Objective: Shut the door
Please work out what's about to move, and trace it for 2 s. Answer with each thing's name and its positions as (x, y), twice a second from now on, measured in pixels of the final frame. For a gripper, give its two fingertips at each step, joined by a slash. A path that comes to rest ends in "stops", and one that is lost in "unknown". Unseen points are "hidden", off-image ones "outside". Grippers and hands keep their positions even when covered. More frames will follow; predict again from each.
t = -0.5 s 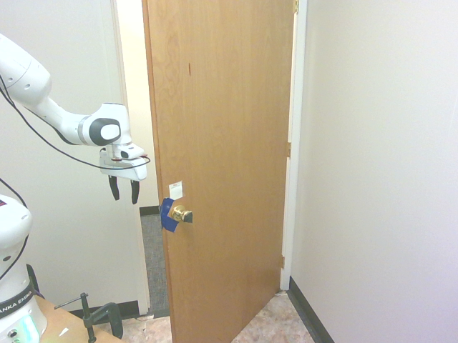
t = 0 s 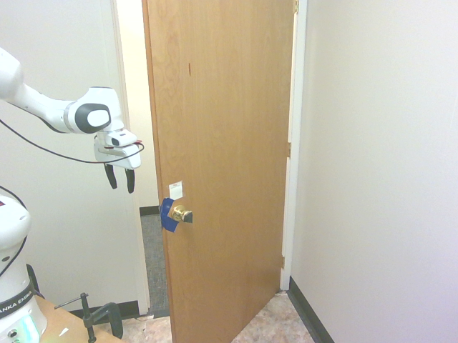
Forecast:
wooden door: (222, 159) (222, 159) (222, 159) (219, 157) (209, 149)
robot gripper: (114, 189)/(131, 193) (138, 195)/(151, 204) (163, 198)/(172, 212) (172, 192)/(182, 204) (117, 184)/(130, 190)

